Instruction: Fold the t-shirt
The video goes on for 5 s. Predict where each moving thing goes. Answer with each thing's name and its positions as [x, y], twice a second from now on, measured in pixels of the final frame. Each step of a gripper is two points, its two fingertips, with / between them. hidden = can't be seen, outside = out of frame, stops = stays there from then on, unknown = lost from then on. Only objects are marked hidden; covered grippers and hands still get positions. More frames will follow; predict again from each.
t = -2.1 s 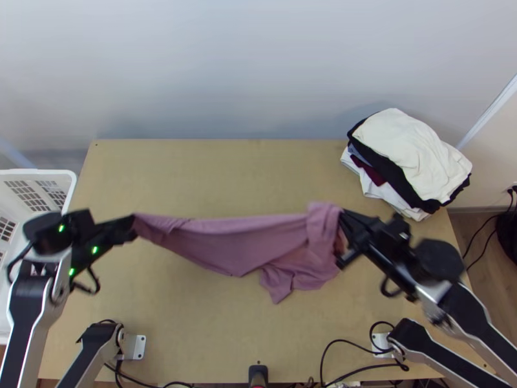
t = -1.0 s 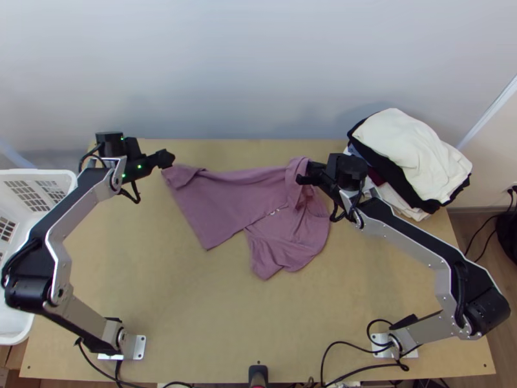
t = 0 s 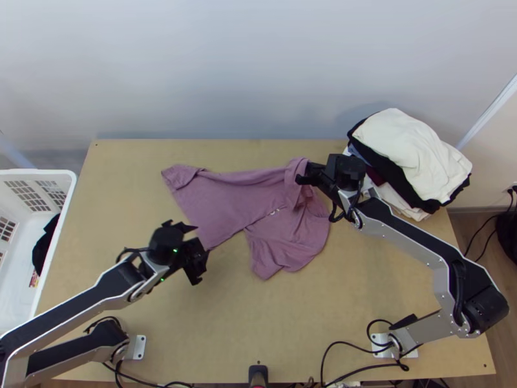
mauve t-shirt: [254, 212] [254, 212] [254, 212] [254, 212] [260, 211] [272, 196] [273, 165] [263, 141] [254, 181] [246, 262] [252, 259]
robot's left gripper: [205, 238]/[205, 238] [211, 245]/[211, 245] [213, 243]/[213, 243] [214, 244]/[214, 244] [209, 238]/[209, 238] [162, 152]/[193, 162] [125, 95]/[165, 97] [83, 54]/[130, 50] [23, 113]/[77, 113] [75, 196]/[117, 199] [141, 196]/[153, 196]
robot's right gripper: [306, 159]/[306, 159] [306, 159]/[306, 159] [307, 159]/[307, 159] [308, 160]/[308, 160] [308, 164]/[308, 164] [334, 144]/[334, 144] [352, 101]/[352, 101] [397, 72]/[397, 72] [446, 168]/[446, 168] [386, 210]/[386, 210] [327, 191]/[327, 191]

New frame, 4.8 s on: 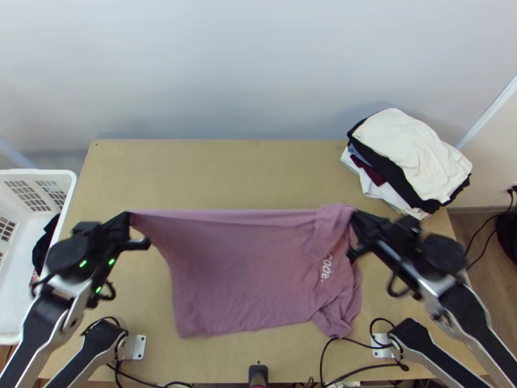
mauve t-shirt: [253, 267] [252, 247] [251, 230] [250, 223] stops
robot's left gripper: [131, 209]/[131, 209] [150, 172]/[170, 170] [174, 153]/[174, 153] [173, 153]/[173, 153] [148, 138]/[148, 138] [133, 147]/[133, 147] [125, 154]/[125, 154] [125, 158]/[125, 158] [136, 184]/[136, 184] [151, 272]/[151, 272] [159, 272]/[159, 272]
robot's right gripper: [346, 204]/[346, 204] [312, 173]/[312, 173] [304, 157]/[304, 157] [303, 159]/[303, 159] [340, 189]/[340, 189] [359, 240]/[359, 240] [357, 253]/[357, 253] [348, 254]/[348, 254] [342, 251]/[342, 251] stops

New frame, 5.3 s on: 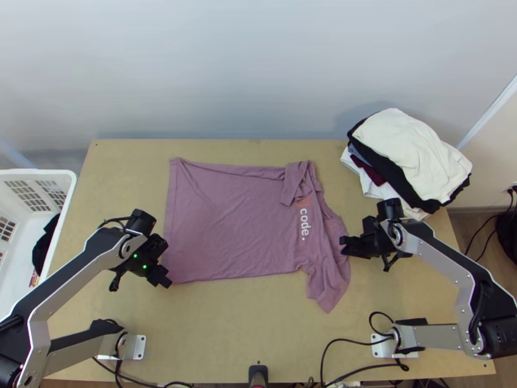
mauve t-shirt: [250, 223] [250, 223] [254, 221] [254, 201] [244, 153] [248, 112] [260, 81] [260, 264] [247, 288] [249, 274] [248, 262]
robot's left gripper: [161, 274]/[161, 274] [167, 283]/[167, 283] [172, 275]/[172, 275] [143, 214]/[163, 218] [82, 121]/[124, 117] [11, 40]/[61, 24] outside outside [81, 230]/[81, 230] [99, 219]/[130, 212] [123, 198]/[132, 194]
robot's right gripper: [342, 251]/[342, 251] [342, 251]/[342, 251] [342, 251]/[342, 251] [354, 217]/[354, 217] [378, 117]/[378, 117] [426, 9]/[426, 9] outside outside [404, 213]/[404, 213] [365, 200]/[365, 200] [343, 185]/[343, 185]

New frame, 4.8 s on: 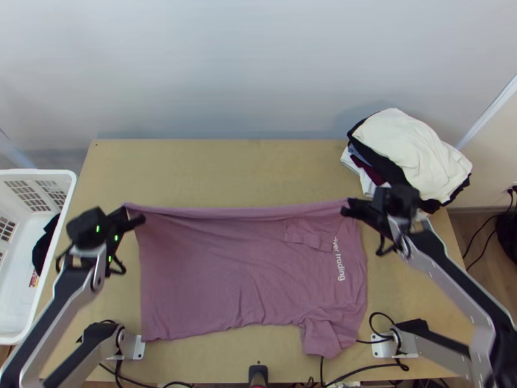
mauve t-shirt: [250, 269] [245, 251] [246, 242] [248, 233] [249, 228] [249, 231] [249, 235] stops
robot's left gripper: [116, 209]/[136, 202] [121, 188]/[147, 176] [131, 170]/[156, 159] [144, 164]/[153, 161] [128, 173]/[152, 161] [125, 183]/[150, 172] [126, 198]/[151, 186] [139, 213]/[147, 209] [138, 219]/[138, 219] [131, 220]/[131, 220] [131, 221]/[131, 221]
robot's right gripper: [350, 197]/[350, 197] [335, 171]/[335, 171] [335, 157]/[335, 157] [335, 153]/[335, 153] [338, 158]/[338, 158] [343, 170]/[343, 170] [345, 187]/[345, 187] [347, 199]/[347, 199] [364, 210]/[364, 210] [359, 267]/[359, 267] [352, 267]/[352, 267]

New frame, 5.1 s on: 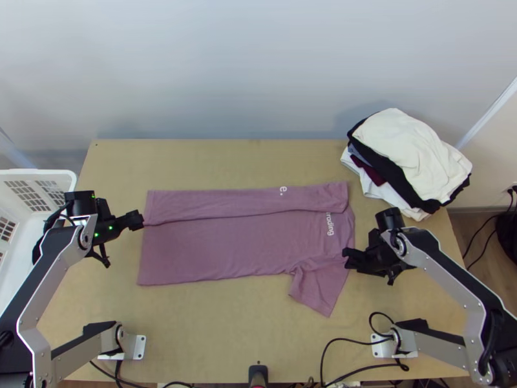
mauve t-shirt: [250, 237] [250, 237] [250, 237] [250, 237] [250, 237] [252, 235] [254, 233] [254, 217] [248, 207] stops
robot's left gripper: [131, 221]/[131, 221] [137, 236]/[137, 236] [134, 273]/[134, 273] [141, 283]/[141, 283] [146, 279]/[146, 279] [138, 274]/[138, 274] [130, 241]/[156, 246] [126, 218]/[153, 219] [136, 190]/[144, 189] [145, 189]/[145, 189] [138, 194]/[138, 194]
robot's right gripper: [351, 267]/[351, 267] [343, 261]/[343, 261] [341, 260]/[341, 260] [341, 260]/[341, 260] [342, 261]/[342, 261] [357, 262]/[357, 262] [349, 242]/[349, 242] [349, 215]/[349, 215] [345, 188]/[345, 188] [348, 178]/[348, 178] [358, 162]/[358, 162]

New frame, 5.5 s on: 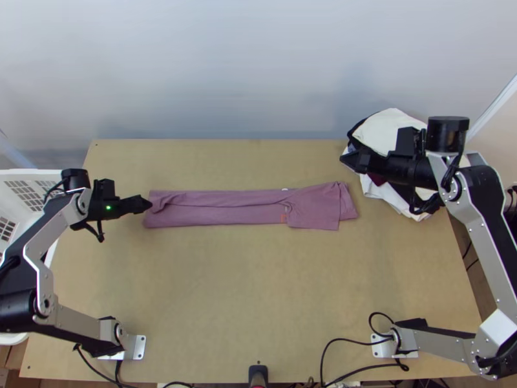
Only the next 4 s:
mauve t-shirt: [251, 207] [254, 207] [253, 207] [245, 207] [242, 208] stops
robot's left gripper: [145, 205]/[145, 205] [154, 209]/[154, 209] [188, 208]/[188, 208] [128, 215]/[128, 215] [138, 205]/[138, 205] [207, 200]/[207, 200] [228, 198]/[228, 198] [232, 189]/[232, 189] [244, 194]/[244, 194]
robot's right gripper: [351, 158]/[351, 158] [353, 153]/[353, 153] [355, 149]/[355, 149] [353, 154]/[353, 154] [352, 157]/[352, 157] [352, 158]/[352, 158] [354, 162]/[354, 162] stops

